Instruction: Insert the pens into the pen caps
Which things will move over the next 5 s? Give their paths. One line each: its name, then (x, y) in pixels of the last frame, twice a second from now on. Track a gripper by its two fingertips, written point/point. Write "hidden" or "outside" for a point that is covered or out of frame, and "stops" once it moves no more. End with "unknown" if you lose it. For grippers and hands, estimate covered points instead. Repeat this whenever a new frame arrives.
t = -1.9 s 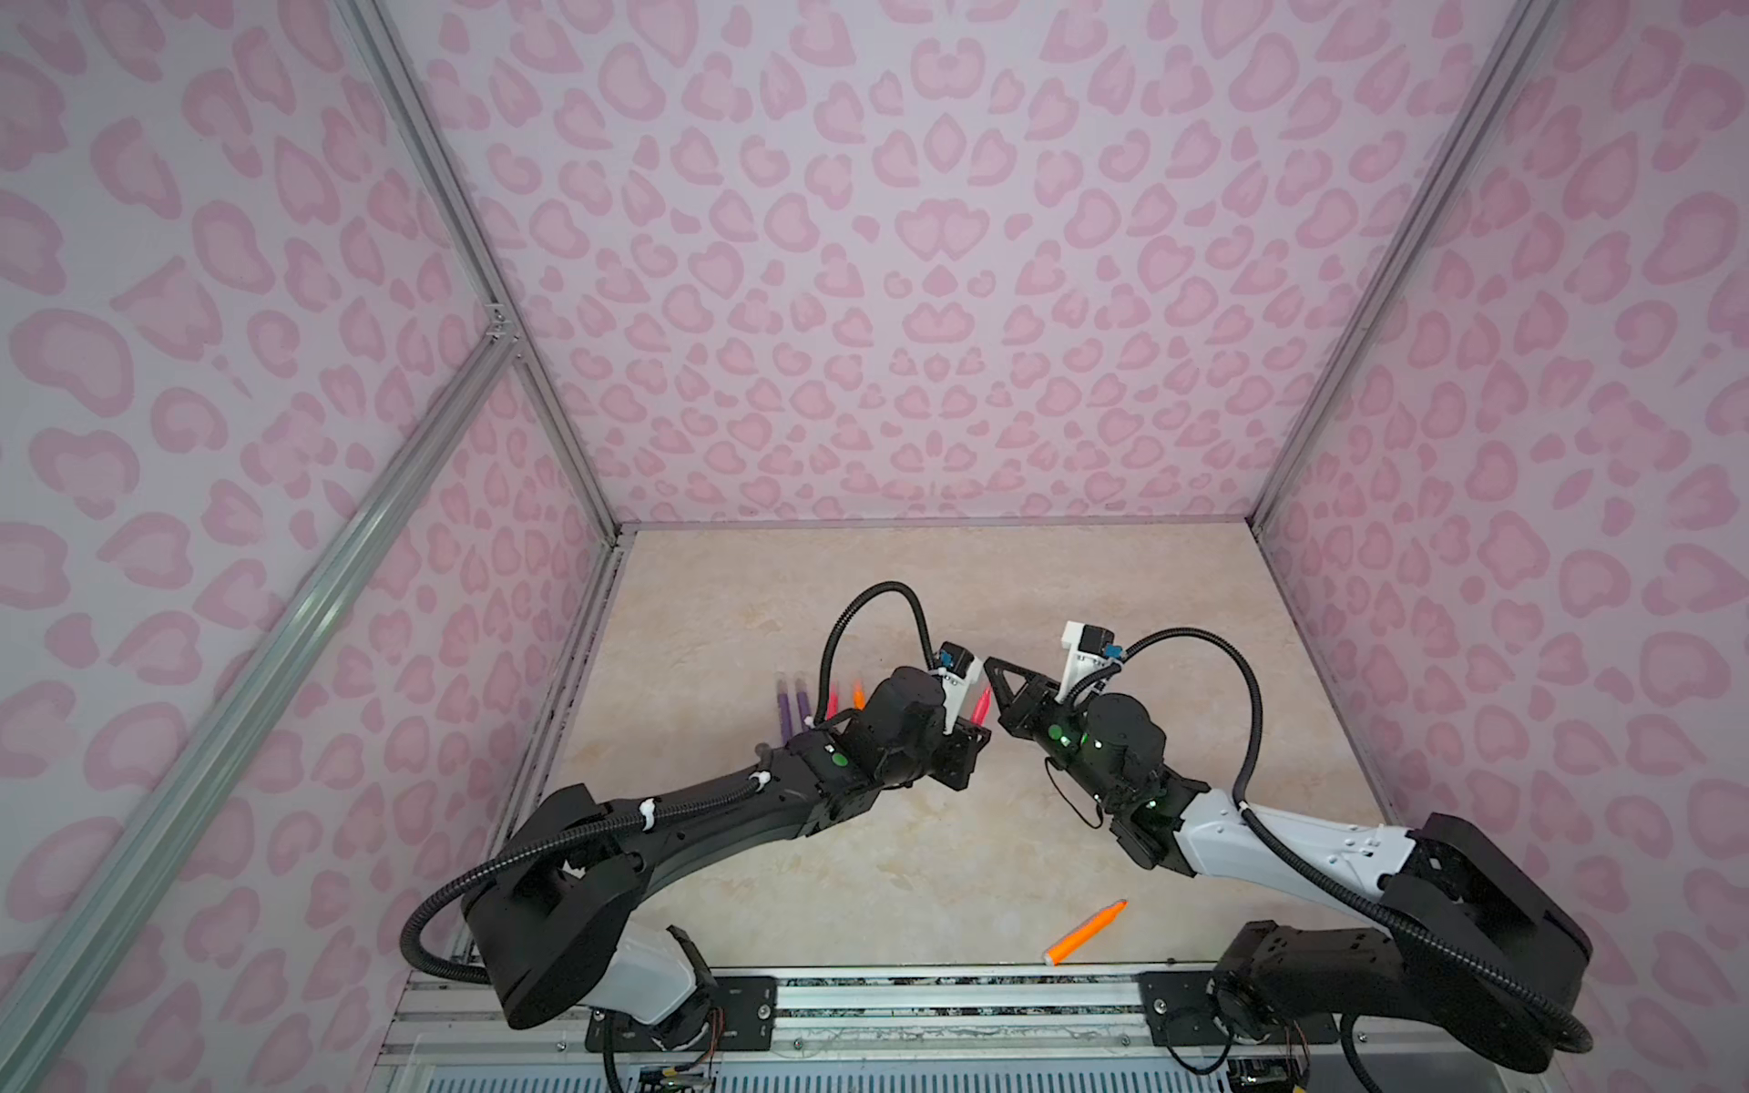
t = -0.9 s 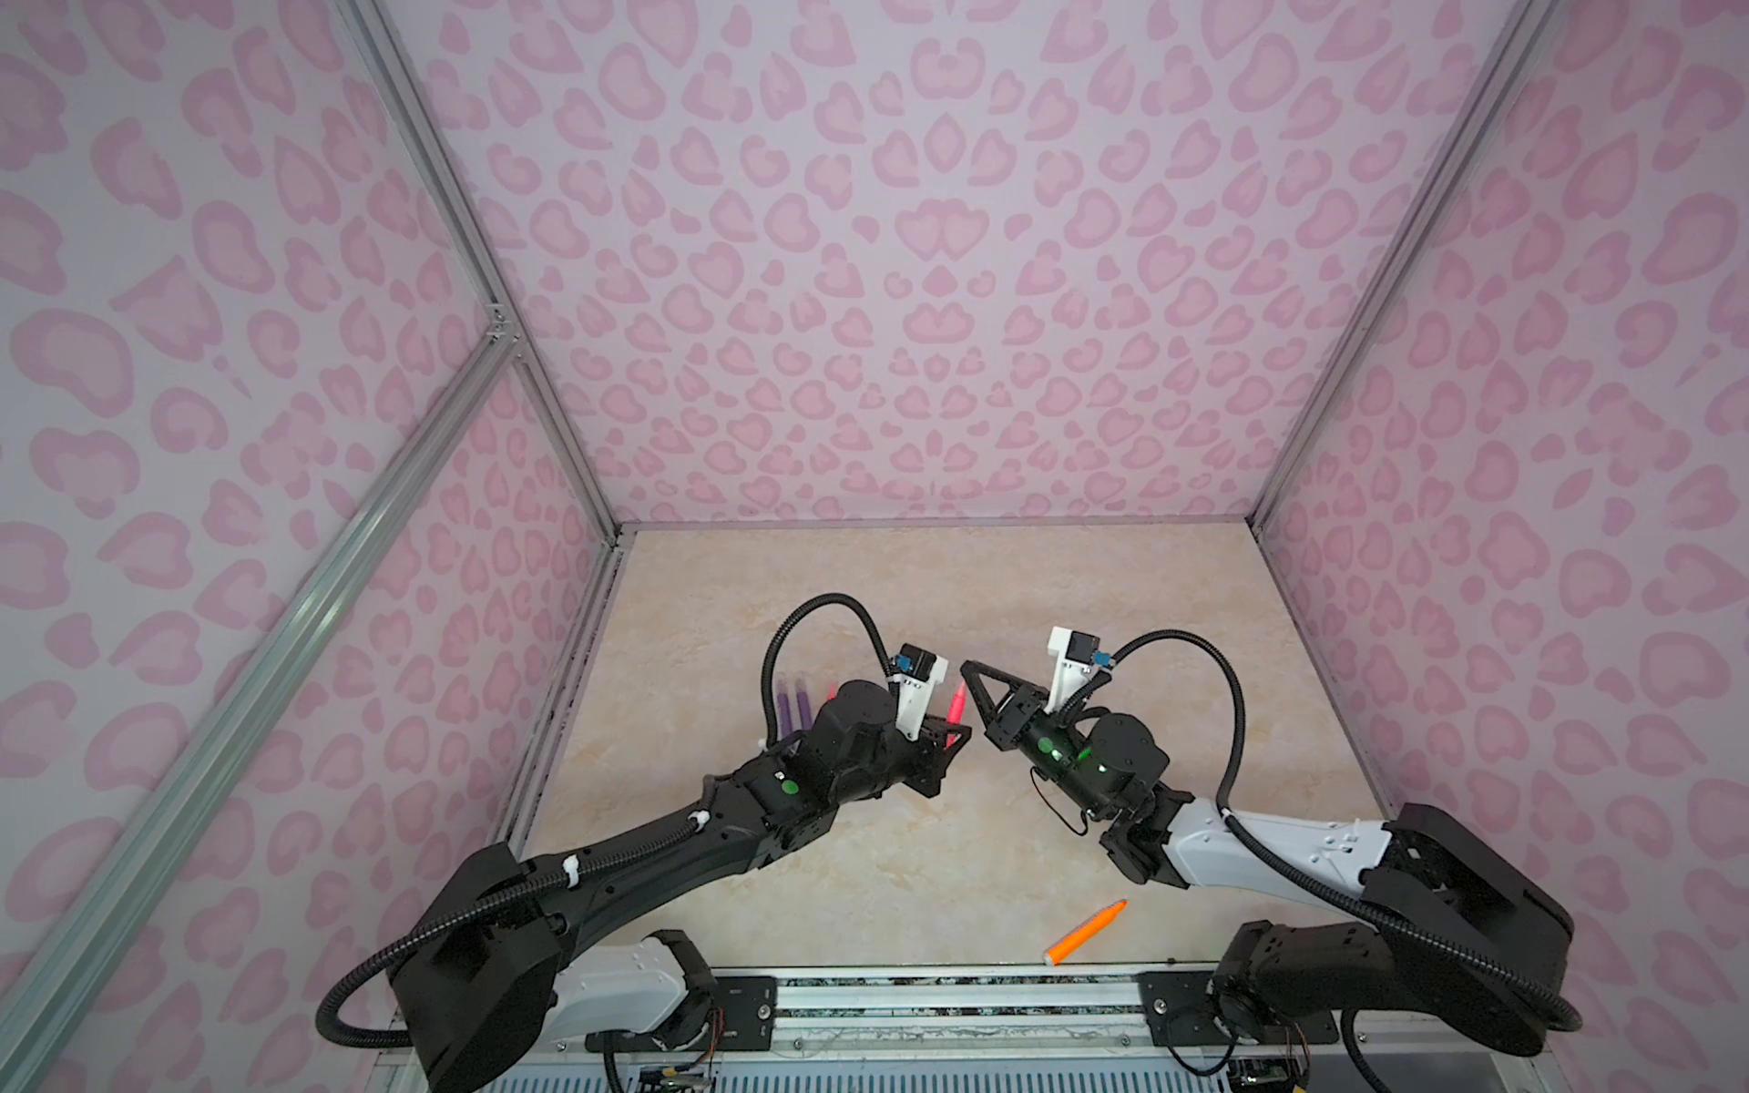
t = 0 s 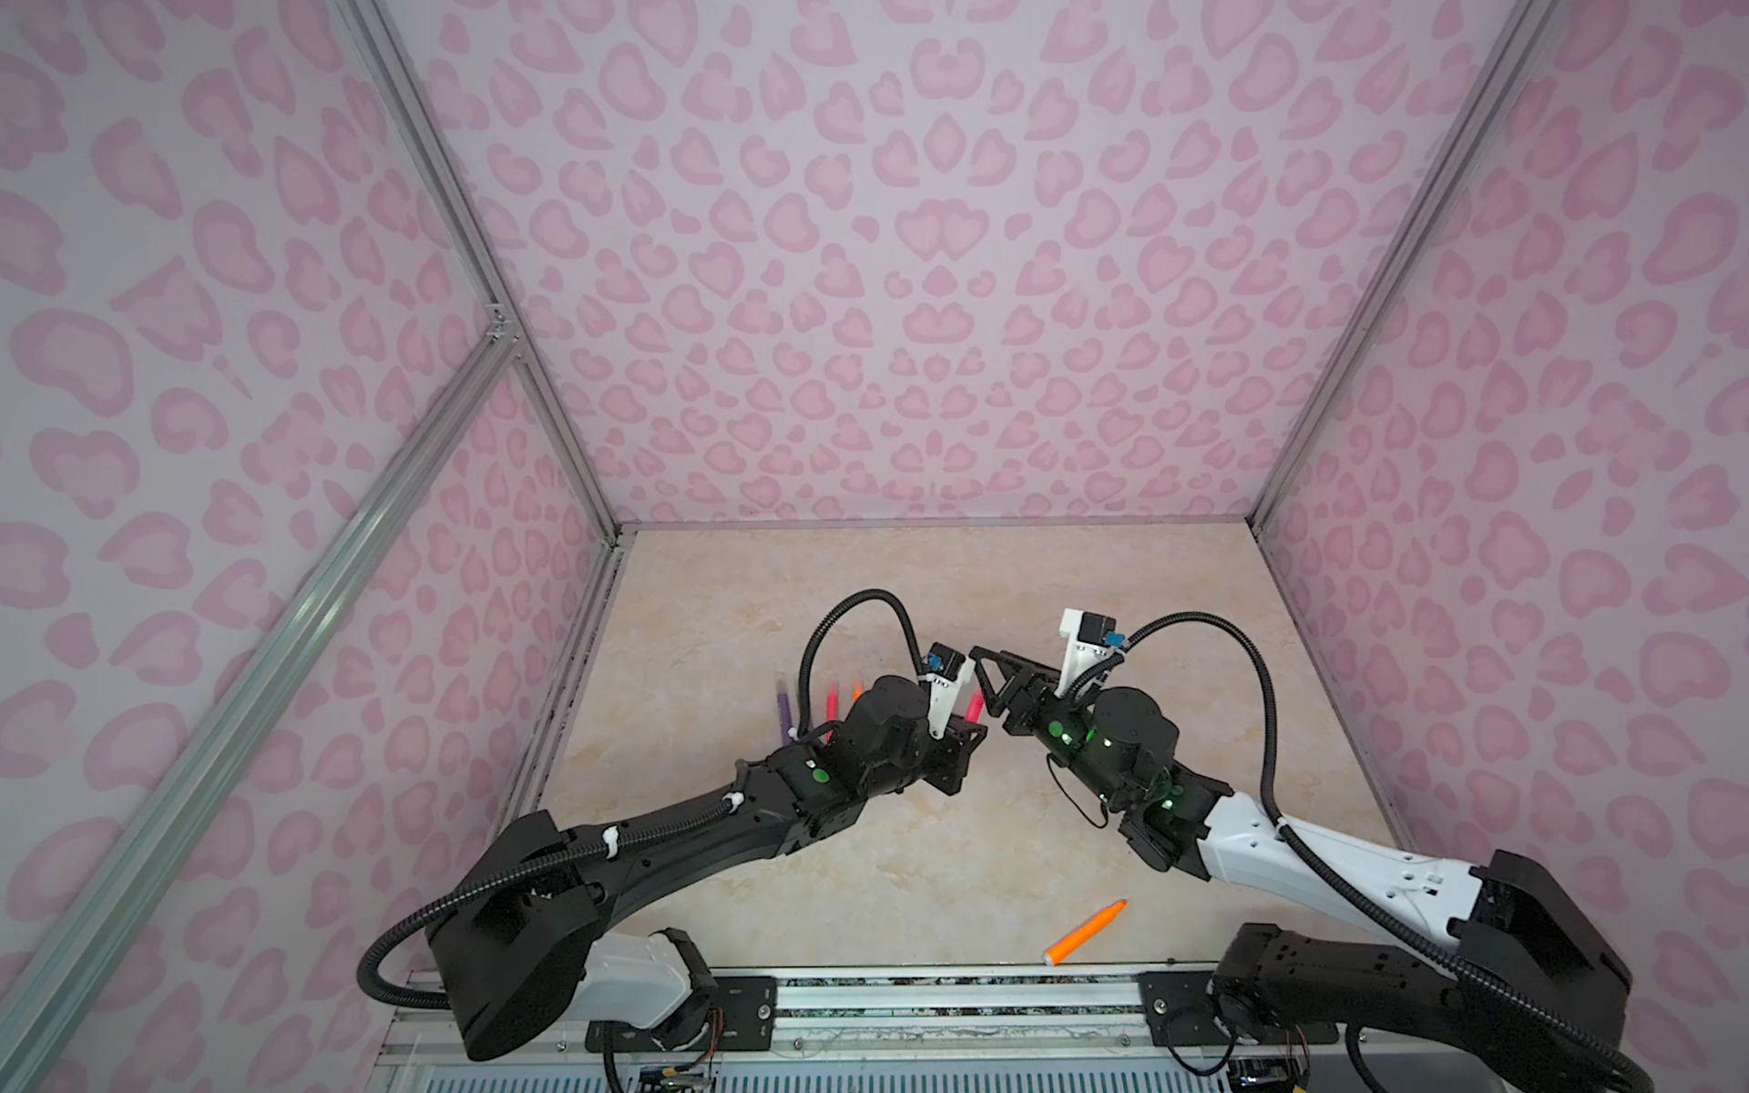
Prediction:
pink pen: (970, 719) (970, 721) (959, 724) (932, 736) (909, 747) (905, 755) (900, 732) (895, 702) (891, 719) stops
clear pen cap: (981, 672) (978, 678) (970, 680) (943, 691) (920, 701) (917, 707) (908, 687) (896, 653) hidden hidden hidden
robot's left gripper: (976, 726)/(984, 730) (976, 728)/(984, 733) (965, 727)/(973, 731) (926, 728)/(934, 732) (917, 736)/(924, 739) (917, 744)/(923, 747) (918, 742)/(924, 746) (898, 693)/(906, 693) (890, 725)/(899, 725) stops
robot's right gripper: (973, 651)/(997, 656) (959, 653)/(967, 655) (948, 658)/(953, 659) (906, 664)/(910, 665) (892, 674)/(897, 674) (890, 682)/(895, 682) (893, 681)/(898, 682) (943, 671)/(975, 675) (975, 662)/(1007, 670) (969, 663)/(1001, 671) (987, 654)/(1018, 664)

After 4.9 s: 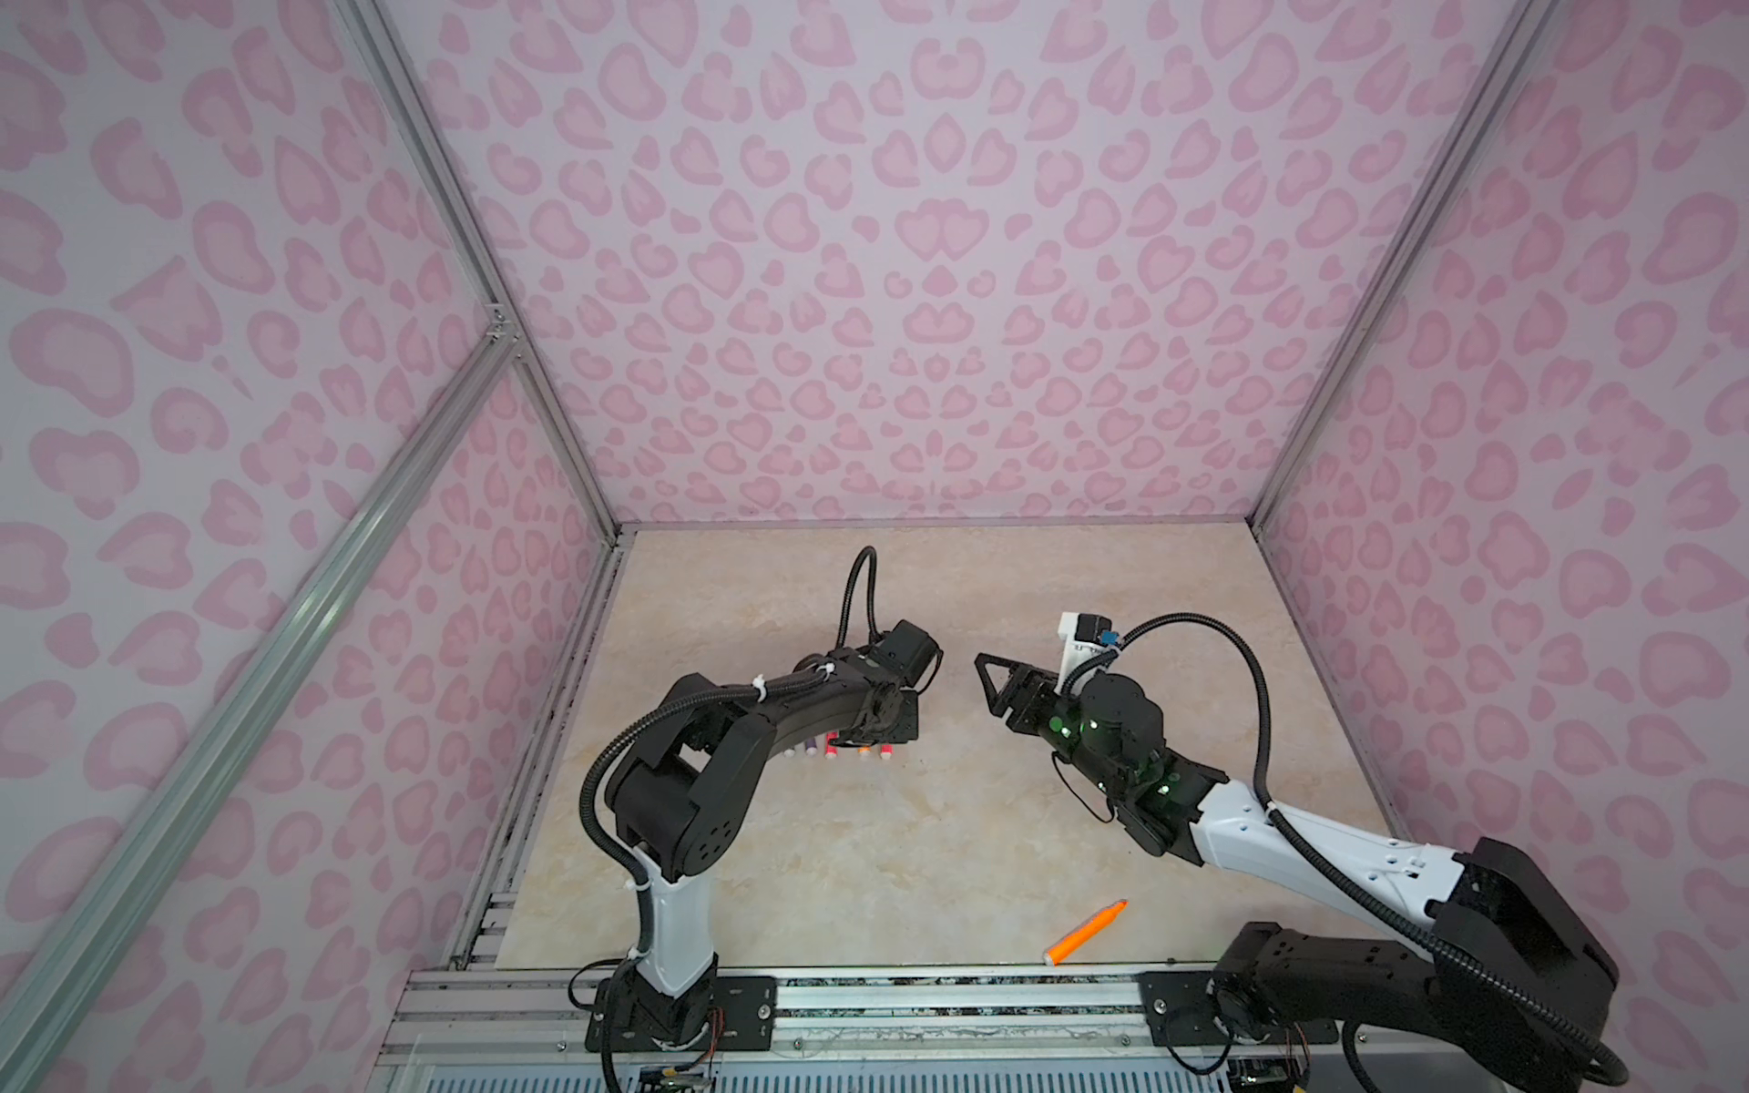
orange pen: (1088, 932) (1088, 932) (1088, 932) (1088, 932) (1088, 930) (1084, 925) (1051, 858) (977, 747) (919, 706) (935, 710) (940, 715)
robot's left gripper: (876, 727)/(895, 727) (977, 742)/(1004, 761) (1060, 857)/(1074, 887) (1085, 908)/(1095, 943) (1084, 919)/(1092, 947) (1089, 920)/(1092, 933) (1067, 898)/(1070, 908) (936, 723)/(943, 726) (917, 709)/(925, 711) (933, 712)/(940, 715) (941, 717)/(949, 721)
robot's right gripper: (980, 657)/(1011, 666) (1063, 636)/(1094, 653) (1173, 647)/(1203, 674) (1226, 660)/(1253, 695) (1230, 664)/(1257, 698) (1233, 667)/(1259, 701) (1233, 669)/(1258, 703) (1158, 651)/(1191, 676) (982, 673)/(1015, 676) (940, 693)/(969, 694) (931, 693)/(952, 694)

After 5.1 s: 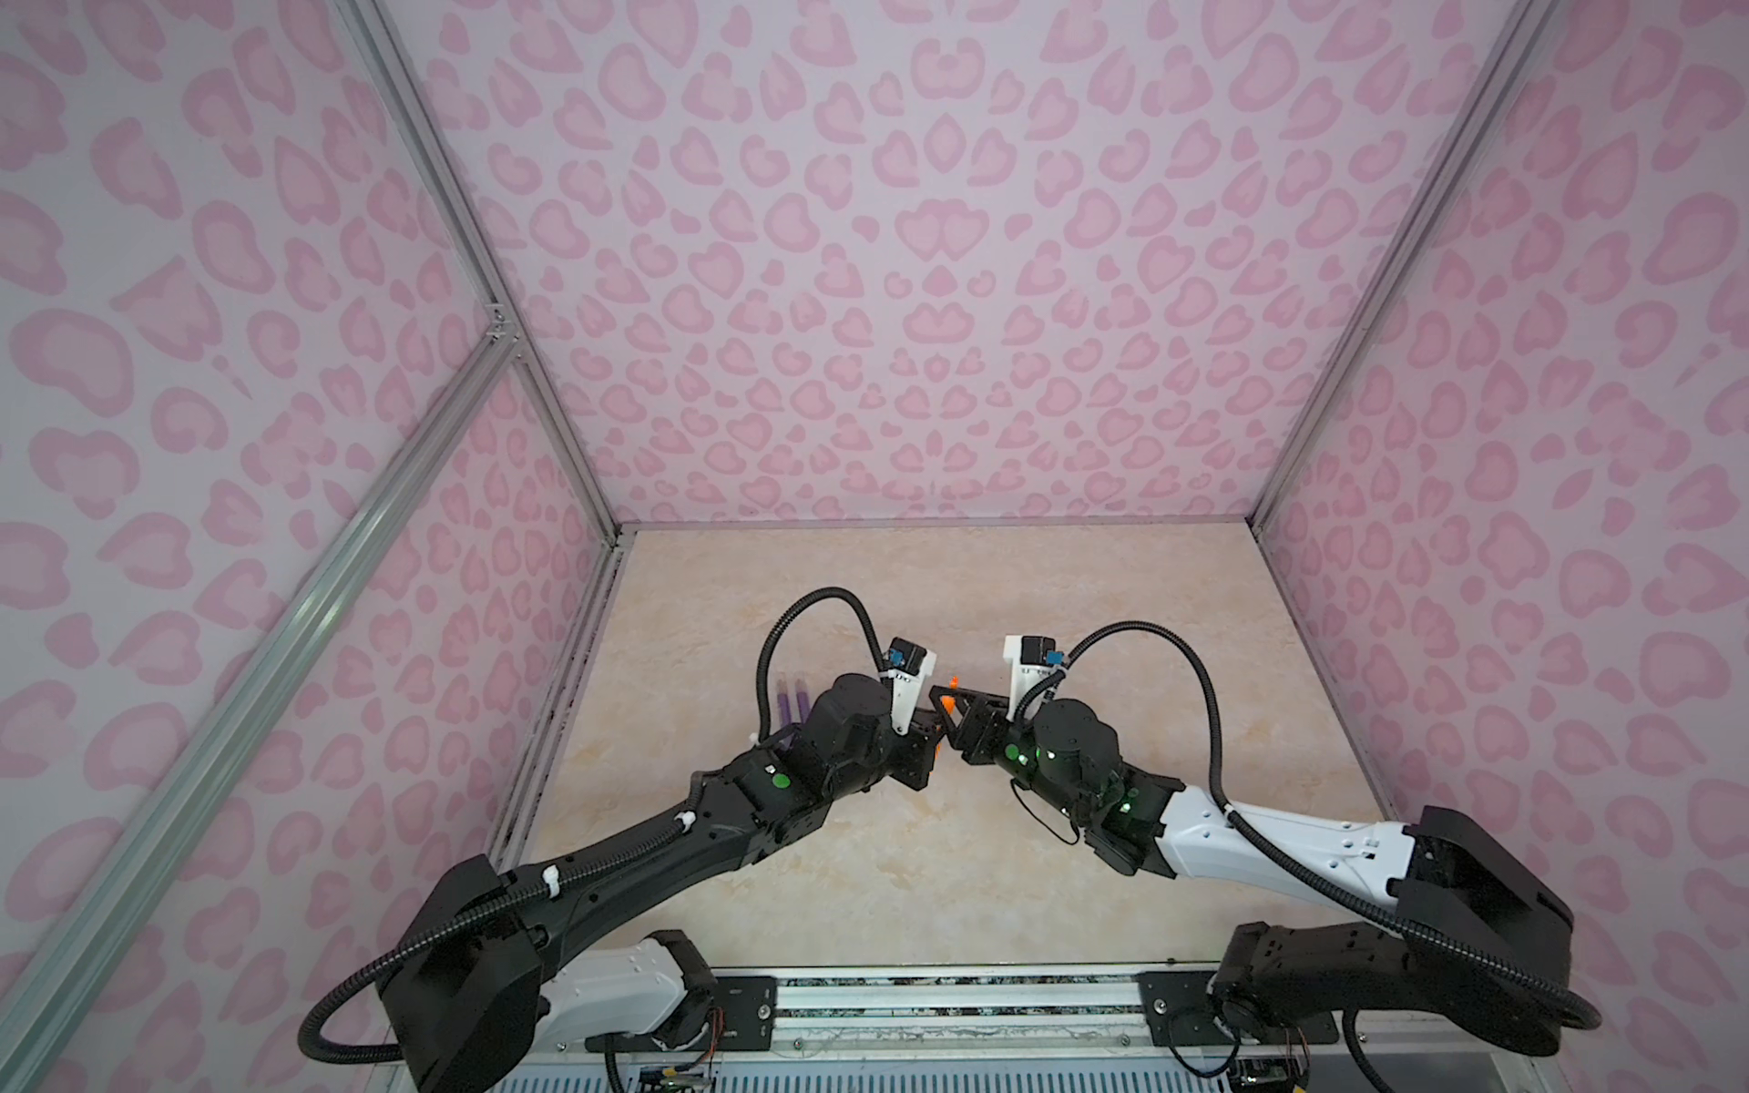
orange pen: (940, 716) (940, 716) (940, 713) (937, 709) (910, 697) (886, 687) stops
robot's left gripper: (942, 719)/(950, 723) (940, 720)/(947, 724) (940, 719)/(954, 726) (942, 719)/(949, 722) (903, 694)/(911, 696) stops
robot's right gripper: (931, 692)/(951, 694) (931, 690)/(938, 691) (938, 686)/(944, 687) (931, 682)/(938, 684) (965, 669)/(993, 678) (1034, 726)/(1068, 746) (1073, 779)/(1108, 806) (1075, 783)/(1109, 812) (1091, 790)/(1124, 818) (1086, 790)/(1114, 813) (1091, 805)/(1124, 826)

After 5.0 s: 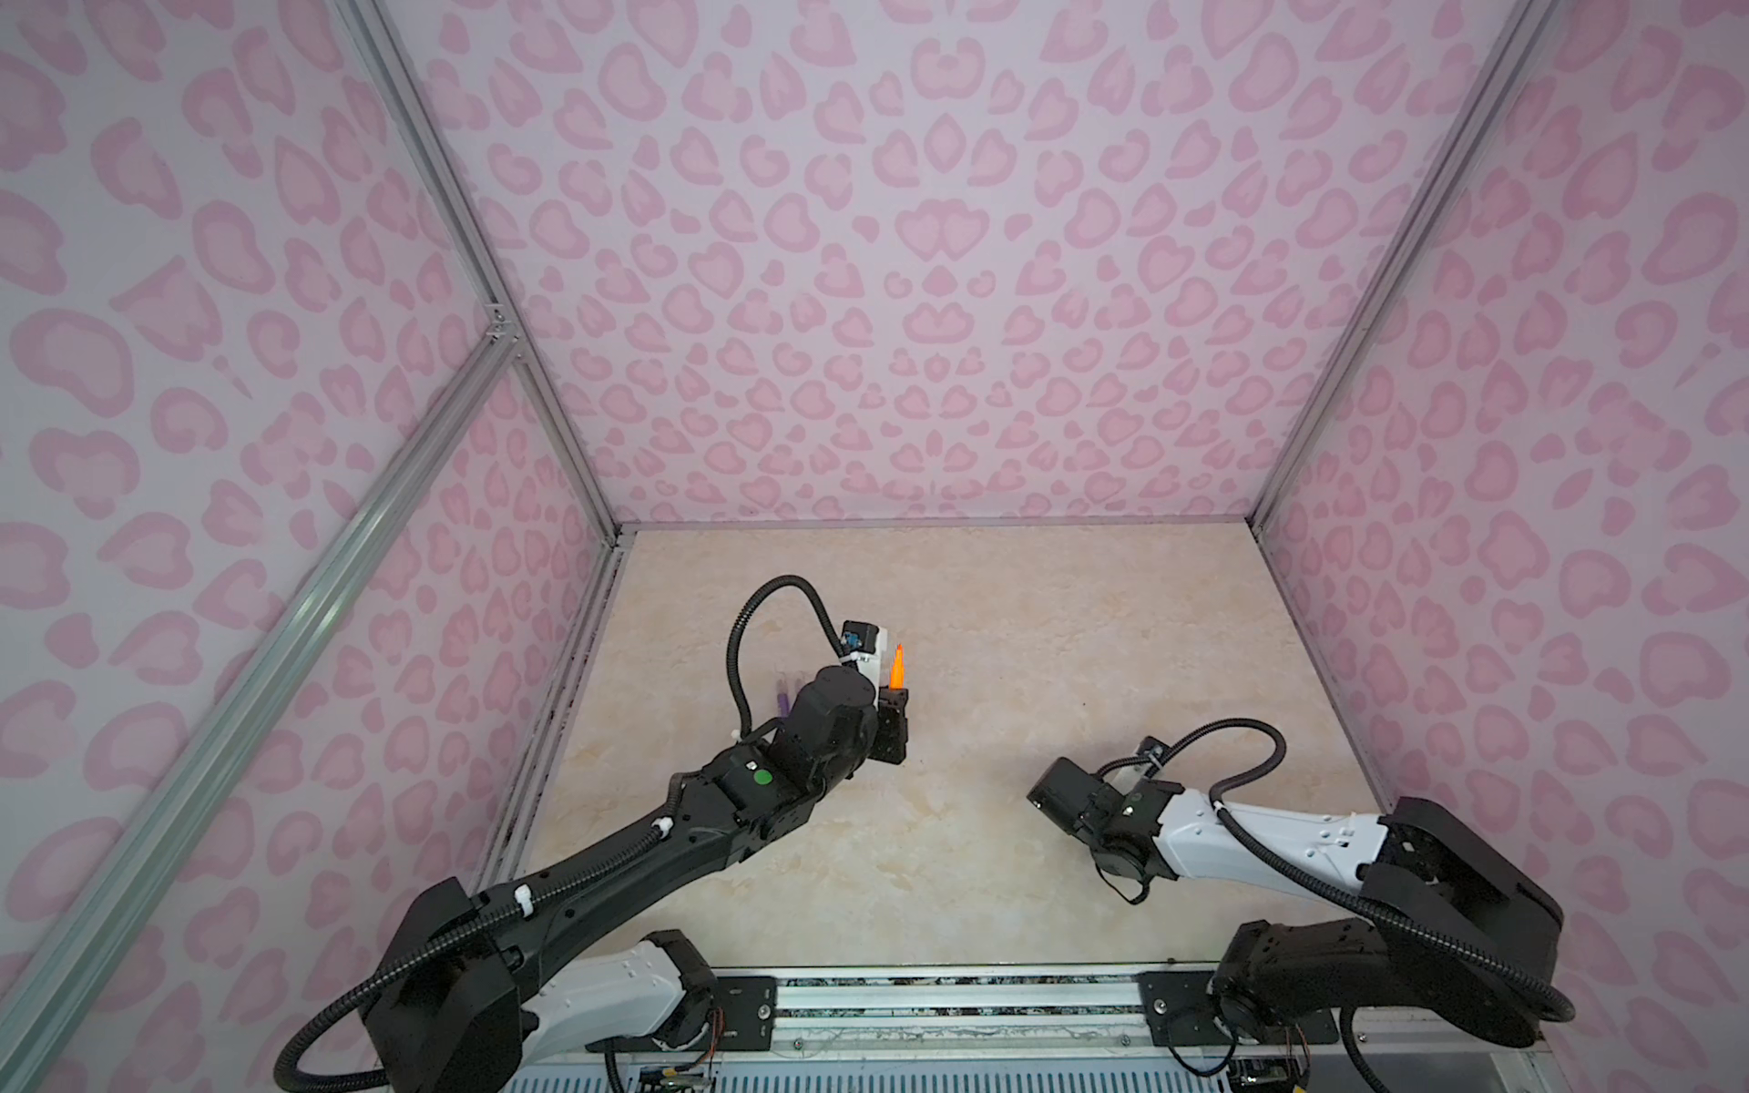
orange pen: (896, 683) (894, 680) (891, 680) (891, 680) (891, 682) (889, 689) (925, 709) (987, 738) (987, 741) (978, 727) (972, 722)
robot's left gripper: (897, 692)/(905, 694) (895, 691)/(903, 692) (894, 689)/(902, 691) (894, 689)/(902, 691) (894, 689)/(902, 691) (893, 691)/(901, 693) (898, 699)/(906, 701) (988, 744)/(995, 749) (992, 751)/(999, 755) (982, 736)/(989, 740) (975, 731)/(982, 735)
robot's right gripper: (1091, 805)/(1124, 826) (1104, 795)/(1129, 809) (1088, 795)/(1112, 807) (1094, 807)/(1116, 817) (1100, 804)/(1114, 811) (1085, 804)/(1093, 807) (1038, 681)/(1045, 685) (1022, 629)/(1027, 632) (1016, 622)/(1021, 624) (992, 640)/(997, 641) (992, 649)/(997, 650)

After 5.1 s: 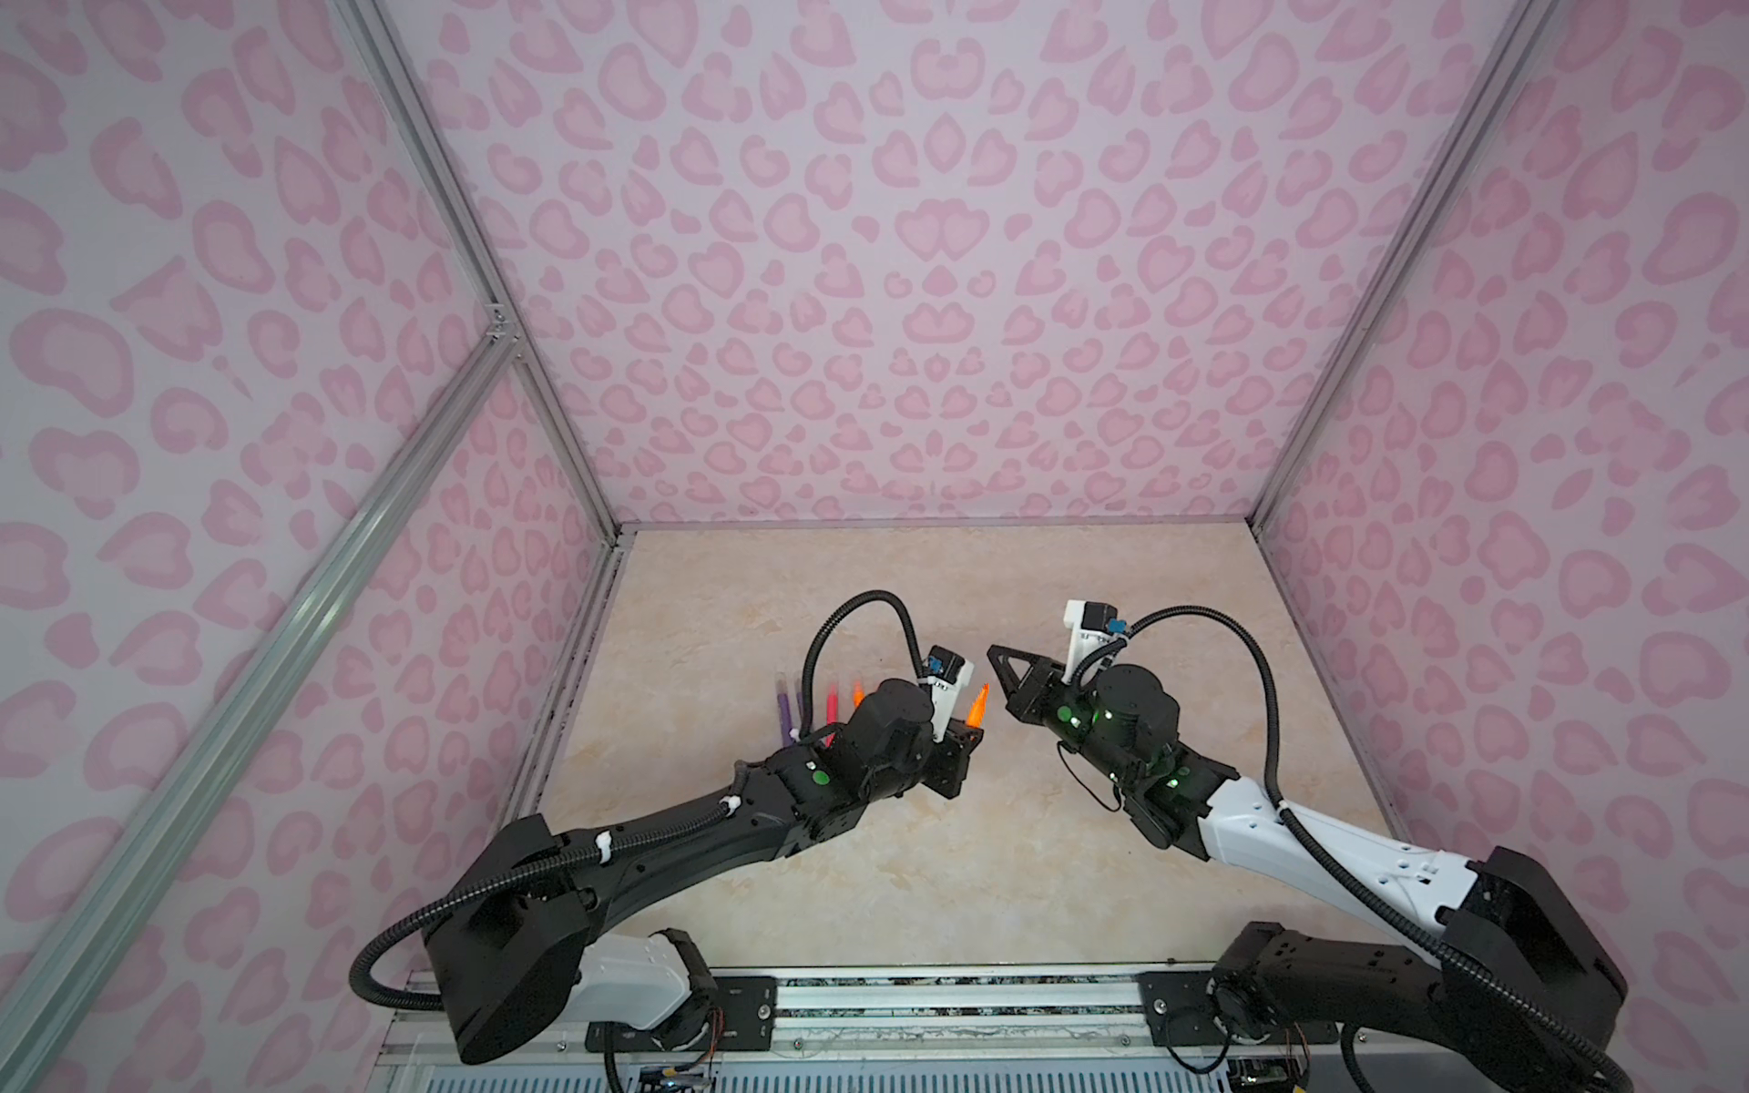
orange pen: (970, 721) (970, 719) (951, 721) (941, 731) (933, 739) (936, 734) (957, 730) (965, 727) (957, 727) (924, 745) (898, 763)
clear pen cap: (995, 656) (984, 661) (965, 672) (954, 679) (945, 683) (949, 677) (967, 672) (973, 675) (967, 678) (937, 694) (913, 712)
robot's left gripper: (973, 731)/(981, 734) (971, 729)/(979, 733) (955, 728)/(962, 731) (947, 733)/(954, 736) (943, 730)/(949, 733) (949, 719)/(956, 722) (964, 724)/(971, 728) (969, 730)/(976, 734) (960, 727)/(967, 731) (926, 736)/(933, 740) (904, 744)/(911, 747)
robot's right gripper: (991, 650)/(995, 652) (980, 655)/(985, 656) (960, 668)/(964, 669) (951, 673)/(954, 674) (941, 672)/(943, 672) (939, 679)/(956, 677) (957, 651)/(979, 653) (959, 653)/(971, 654) (955, 654)/(957, 655) (919, 669)/(923, 670) (896, 680)/(901, 680)

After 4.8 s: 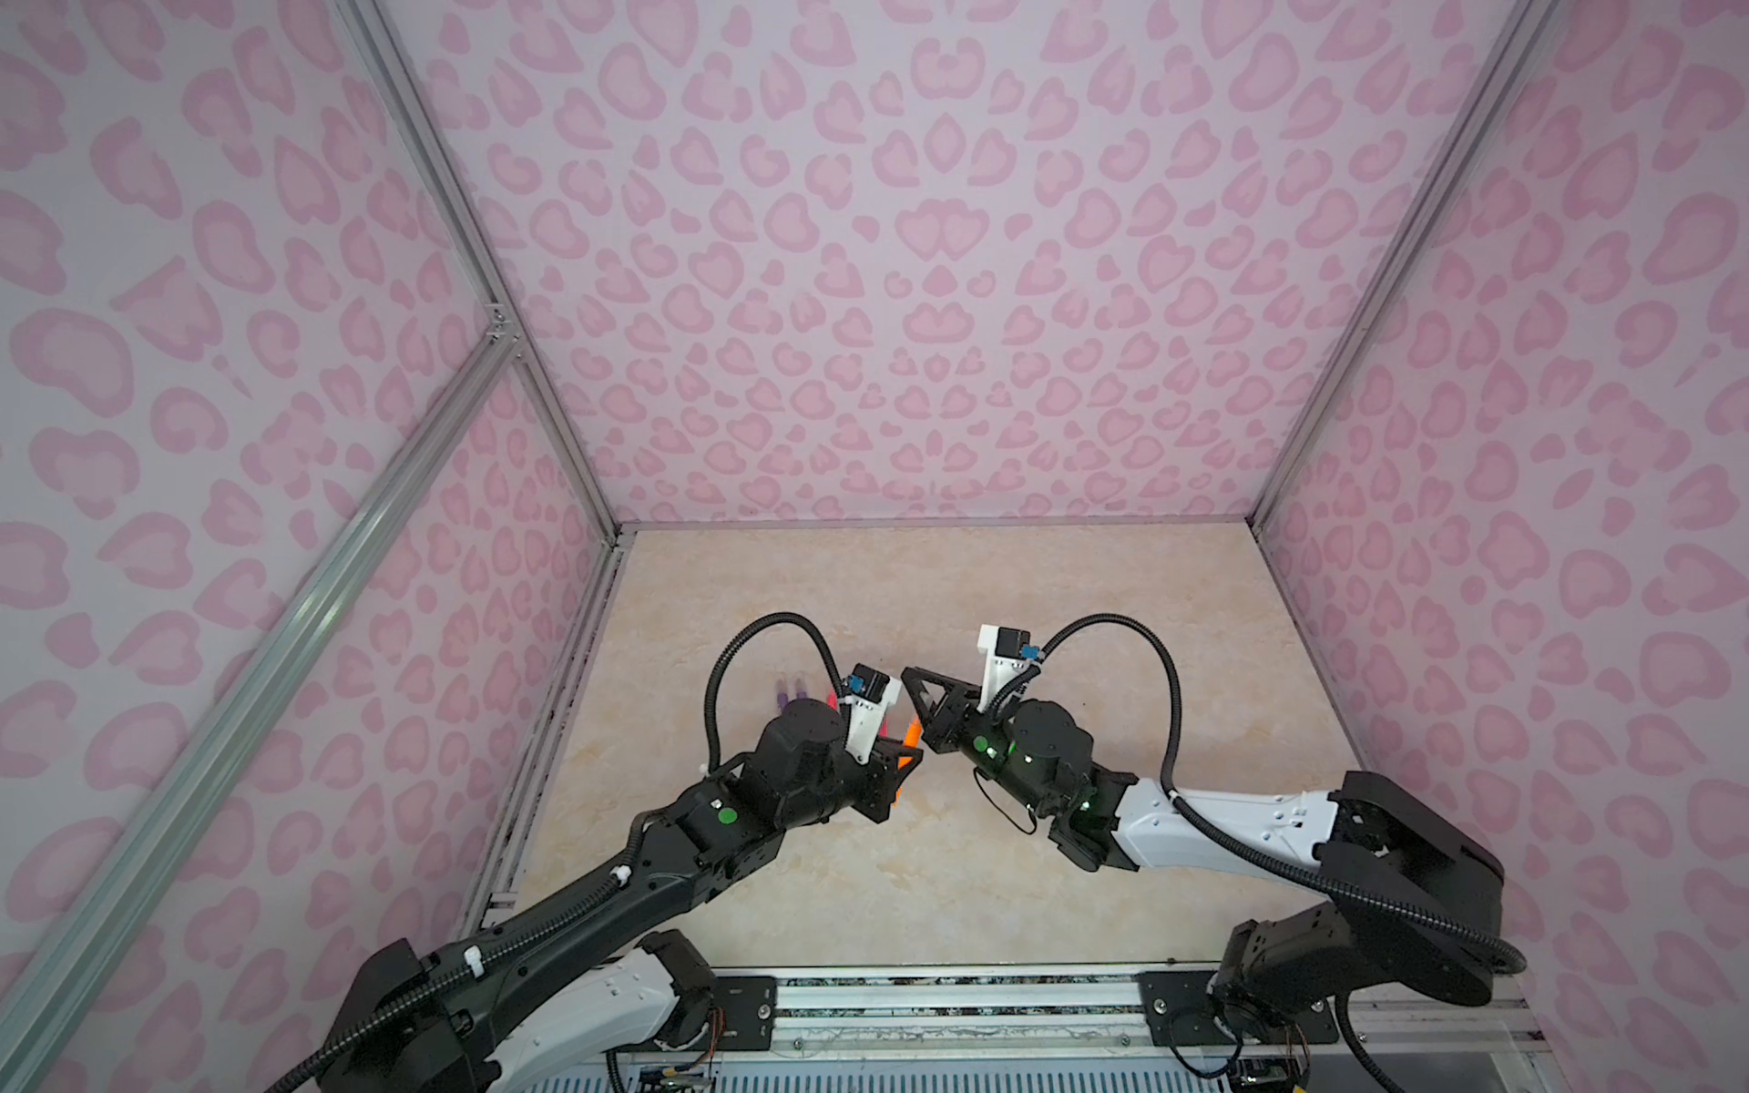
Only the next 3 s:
orange pen: (905, 757) (888, 773) (890, 724) (906, 707) (930, 732) stops
clear pen cap: (921, 705) (902, 721) (897, 680) (894, 656) hidden hidden (940, 702)
robot's left gripper: (908, 743)/(915, 746) (894, 752)/(901, 755) (899, 755)/(906, 758) (914, 701)/(922, 702) (936, 729)/(945, 730) (779, 667)/(848, 663) (631, 724)/(699, 702)
robot's right gripper: (903, 677)/(907, 678) (885, 690)/(889, 691) (891, 692)/(896, 692) (993, 653)/(1041, 665) (1116, 614)/(1183, 645) (1200, 665)/(1273, 694) (1146, 675)/(1219, 680)

